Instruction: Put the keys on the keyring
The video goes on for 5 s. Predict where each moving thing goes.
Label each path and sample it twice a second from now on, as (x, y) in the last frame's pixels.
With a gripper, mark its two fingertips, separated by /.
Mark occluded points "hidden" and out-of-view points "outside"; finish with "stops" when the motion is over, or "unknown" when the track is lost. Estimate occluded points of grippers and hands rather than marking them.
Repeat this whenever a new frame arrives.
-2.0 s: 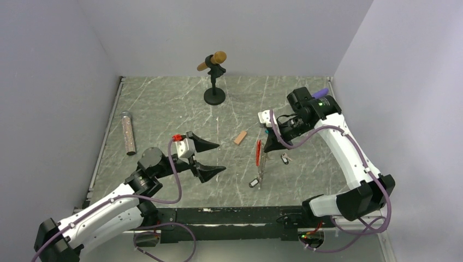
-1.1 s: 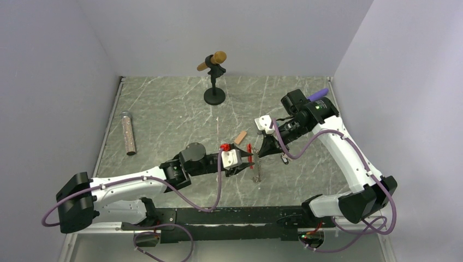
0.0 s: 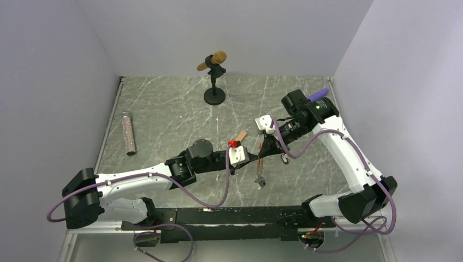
metal keyring holder with red handle: (260, 164) (251, 165) (247, 161) (246, 161) (246, 162) (246, 162) (246, 158) (247, 159) (247, 162) (246, 163) (244, 165)
robot's left gripper: (259, 158)/(259, 158) (252, 160)/(252, 160) (251, 157)/(251, 157) (251, 157)/(251, 157) (250, 158)/(250, 158) (249, 156)/(249, 156) (249, 152)/(249, 152) (249, 153)/(249, 153) (250, 156)/(250, 156) (249, 155)/(249, 155) (242, 167)/(242, 167)
robot's right gripper: (259, 157)/(259, 157) (260, 159)/(257, 154) (257, 163)/(255, 158) (256, 161)/(254, 156) (256, 156)/(254, 150) (255, 156)/(254, 152) (253, 150)/(252, 145) (251, 152)/(251, 151) (251, 155)/(250, 151) (252, 154)/(249, 145) (258, 159)/(254, 149)

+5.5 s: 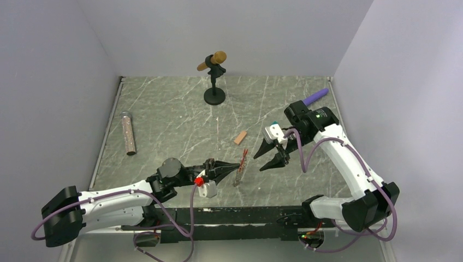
robot's left gripper: (240, 166)/(240, 166) (238, 163)/(238, 163) (239, 163)/(239, 163) (241, 156)/(241, 156) (241, 154)/(241, 154) (240, 153)/(240, 153) (241, 153)/(241, 153) (239, 150)/(241, 158) (241, 155)/(242, 162) stops
robot's right gripper: (259, 170)/(254, 159) (257, 174)/(251, 164) (254, 169)/(249, 160) (248, 158)/(245, 152) (245, 155)/(244, 151) (243, 155)/(243, 152) stops

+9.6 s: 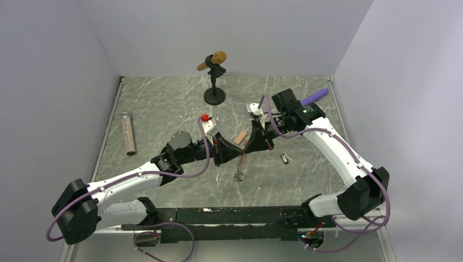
metal keyring holder with red handle: (242, 161) (241, 159) (241, 159) (241, 159) (240, 159) (236, 162) (231, 165) (229, 160) (220, 156) (216, 157) (215, 158)
robot's left gripper: (242, 151)/(243, 152) (238, 147)/(240, 151) (240, 149)/(241, 151) (242, 150)/(242, 150) (243, 150)/(243, 150) (238, 155)/(238, 155) (231, 162)/(231, 162) (226, 149)/(226, 149) (216, 149)/(216, 149) stops
robot's right gripper: (244, 152)/(244, 152) (244, 151)/(244, 151) (244, 149)/(244, 149) (245, 150)/(245, 150) (244, 150)/(244, 150) (249, 156)/(247, 145) (263, 155)/(261, 141) (273, 154)/(275, 142) (285, 150)/(289, 145) (284, 151)/(288, 146) (282, 151)/(285, 147)

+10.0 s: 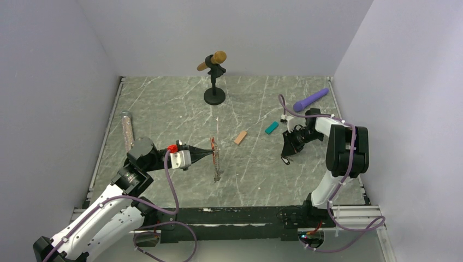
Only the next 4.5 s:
metal keyring holder with red handle: (216, 158) (216, 158) (219, 155) (222, 150) (224, 146) (225, 145) (224, 144) (224, 144) (220, 148) (215, 150)
key with black tag: (286, 159) (286, 159) (278, 148) (267, 130) (254, 130) (245, 133) (239, 133) (233, 134) hidden hidden
robot's left gripper: (214, 151)/(214, 151) (214, 151)/(214, 151) (214, 151)/(214, 151) (219, 147)/(219, 147) (223, 132)/(223, 132) (222, 138)/(222, 138) (222, 137)/(222, 137) (223, 134)/(223, 134) (221, 137)/(221, 137) (211, 135)/(211, 135)
robot's right gripper: (282, 156)/(283, 155) (282, 155)/(282, 155) (282, 150)/(282, 150) (274, 122)/(274, 122) (258, 119)/(258, 119) (247, 132)/(247, 132) (242, 133)/(242, 133) (234, 131)/(234, 131) (232, 129)/(232, 129) (223, 138)/(223, 138)

